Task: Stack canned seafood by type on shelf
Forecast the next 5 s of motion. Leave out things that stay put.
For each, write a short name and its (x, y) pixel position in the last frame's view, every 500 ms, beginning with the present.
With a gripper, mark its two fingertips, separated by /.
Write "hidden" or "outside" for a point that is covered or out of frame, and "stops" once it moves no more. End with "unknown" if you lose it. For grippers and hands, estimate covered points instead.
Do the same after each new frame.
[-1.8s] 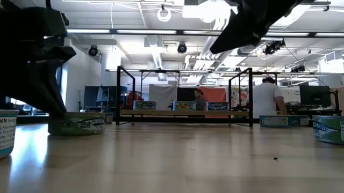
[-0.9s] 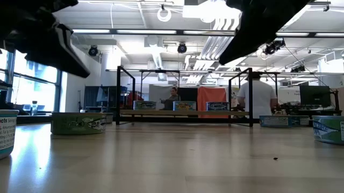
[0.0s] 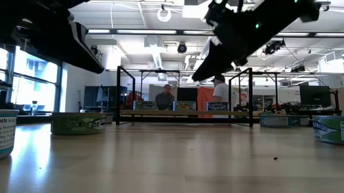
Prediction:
blue yellowfin tuna can: (8, 134) (8, 134) (20, 137) (47, 135) (50, 134) stops
robot's left gripper: (103, 71)/(102, 71) outside (24, 116)/(24, 116) (96, 109)/(96, 109) (90, 112)/(90, 112) (98, 71)/(98, 71) (83, 54)/(83, 54) (64, 89)/(68, 90) (65, 103)/(70, 103) (24, 66)/outside (93, 81)/(88, 79)
robot's right gripper: (193, 81)/(196, 80) (191, 98)/(193, 97) (287, 92)/(281, 89) outside outside outside outside outside outside outside/(308, 69) (181, 64)/(184, 70)

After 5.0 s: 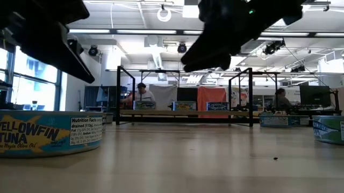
robot's left gripper: (93, 81)/(88, 79) (66, 75)/(70, 76) (74, 91)/(79, 93) (91, 82)/(94, 80) (100, 59)/(100, 55) stops
robot's right gripper: (181, 64)/(184, 70) (179, 81)/(182, 86) (240, 63)/(242, 65) (294, 85)/(297, 83) outside (336, 76)/(332, 79) (306, 104)/(312, 98) (309, 118)/(315, 113) (296, 115)/(303, 110) (288, 117)/(294, 113) (282, 112)/(286, 110)

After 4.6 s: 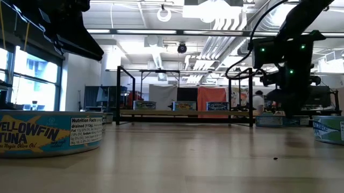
blue yellowfin tuna can: (270, 121) (270, 121) (260, 122) (250, 124) (193, 124) (180, 124) (184, 123) (186, 123) (187, 123) (188, 122) (186, 112)
robot's left gripper: (102, 58)/(103, 55) (102, 58)/(103, 54) (103, 56)/(105, 52) (106, 53)/(107, 48) (120, 56)/(122, 52) (154, 83)/(156, 79) (159, 120)/(160, 118) (173, 81)/(171, 81) (187, 114)/(184, 120) (186, 113)/(186, 113) (190, 93)/(190, 93)
robot's right gripper: (291, 119)/(296, 114) (277, 110)/(280, 109) (278, 119)/(278, 118) (269, 119)/(269, 119) (189, 115)/(189, 115) (209, 105)/(209, 105) (203, 123)/(203, 123) (210, 111)/(210, 111) (201, 79)/(201, 79) (212, 73)/(209, 74) (203, 112)/(195, 96)

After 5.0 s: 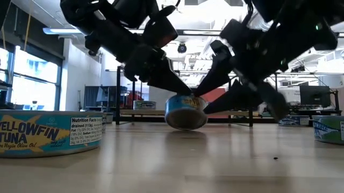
blue yellowfin tuna can: (186, 112) (175, 117) (168, 120) (163, 123) (169, 123) (175, 123) (182, 123) (186, 120) (192, 114) (196, 110) (193, 104)
robot's left gripper: (190, 93)/(190, 93) (190, 92)/(190, 92) (152, 108)/(152, 109) (144, 104)/(144, 104) (148, 124)/(148, 124) (157, 95)/(157, 95) (171, 107)/(168, 111) (178, 114)/(178, 115) (195, 95)/(195, 95) (200, 88)/(200, 88) (156, 86)/(156, 86)
robot's right gripper: (203, 112)/(195, 96) (203, 98)/(201, 81) (196, 119)/(196, 111) (194, 119)/(196, 114) (190, 118)/(199, 119) (205, 129)/(208, 133) (206, 127)/(206, 128) (202, 95)/(197, 88) (202, 112)/(195, 96) (199, 119)/(196, 102) (193, 99)/(193, 92)

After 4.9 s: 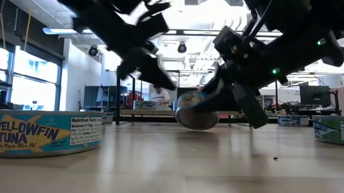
blue yellowfin tuna can: (197, 110) (178, 77) (185, 100) (188, 105) stops
robot's left gripper: (174, 89)/(174, 89) (116, 84)/(116, 84) (101, 89)/(101, 89) (104, 87)/(104, 87) (105, 87)/(105, 87) (110, 82)/(110, 82) (112, 81)/(112, 81) (136, 61)/(136, 61) (150, 62)/(150, 62) stops
robot's right gripper: (194, 107)/(194, 100) (172, 77)/(173, 71) (181, 99)/(182, 94) (180, 102)/(182, 94) (198, 101)/(199, 95) (192, 100)/(194, 97) (189, 84)/(192, 83) (302, 42)/(294, 53) outside outside outside

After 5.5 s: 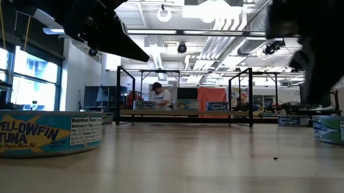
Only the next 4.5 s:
green albacore tuna can: (330, 130) (330, 130) (250, 119) (232, 126) (207, 125) (196, 124) (202, 124) (202, 123) (201, 115) (201, 108)
robot's left gripper: (148, 59)/(148, 59) (148, 59)/(148, 59) (149, 58)/(149, 58) (159, 65)/(159, 65) (199, 99)/(199, 99) (177, 107)/(175, 108) (193, 111)/(187, 119) (200, 119)/(197, 122) (205, 91)/(205, 91) (206, 86)/(206, 86)
robot's right gripper: (311, 104)/(311, 104) (330, 111)/(330, 111) (213, 109)/(213, 109) (271, 112)/(271, 112) (236, 133)/(236, 133) (218, 110)/(218, 110) (253, 95)/(253, 94) (255, 82)/(254, 80) (238, 96)/(230, 82) (210, 118)/(209, 104)

